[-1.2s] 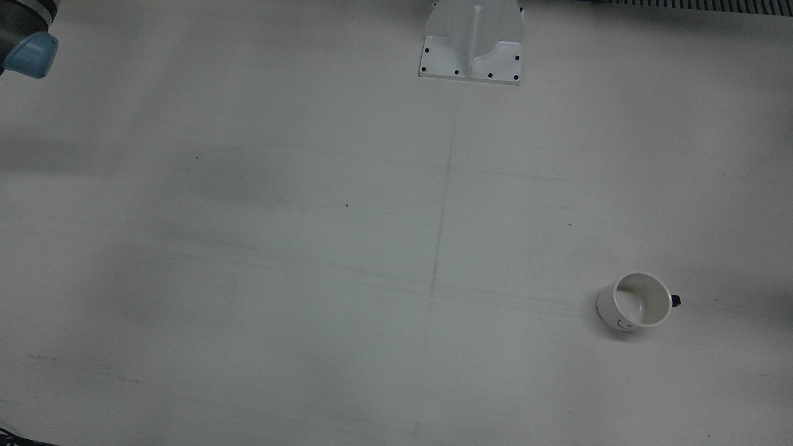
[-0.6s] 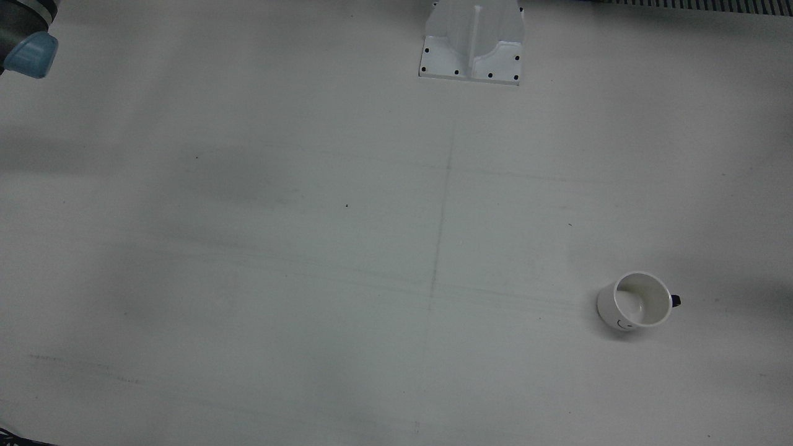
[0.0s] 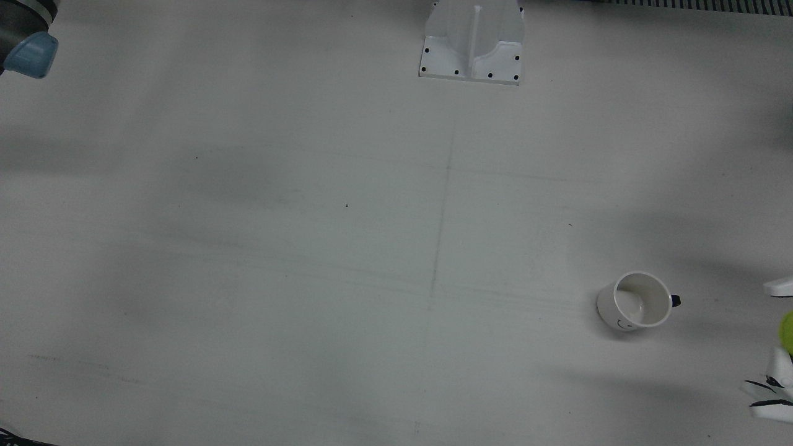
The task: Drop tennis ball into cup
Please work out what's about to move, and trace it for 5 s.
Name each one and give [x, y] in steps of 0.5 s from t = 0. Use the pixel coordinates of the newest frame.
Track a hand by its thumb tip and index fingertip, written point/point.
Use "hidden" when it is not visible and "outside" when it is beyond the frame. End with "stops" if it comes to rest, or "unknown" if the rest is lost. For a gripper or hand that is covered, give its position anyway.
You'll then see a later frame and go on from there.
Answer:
yellow-green tennis ball: [792, 333] [748, 304] [702, 275] [693, 274] [685, 275] [678, 275] [655, 288] [633, 302] stops
five-fingered robot hand: [765, 287]/[751, 410] [715, 263]/[693, 368] [666, 238]/[635, 325] [657, 235]/[637, 338] [649, 234]/[642, 354] [642, 233]/[647, 369] [643, 234]/[647, 369] [644, 234]/[648, 368] outside outside outside

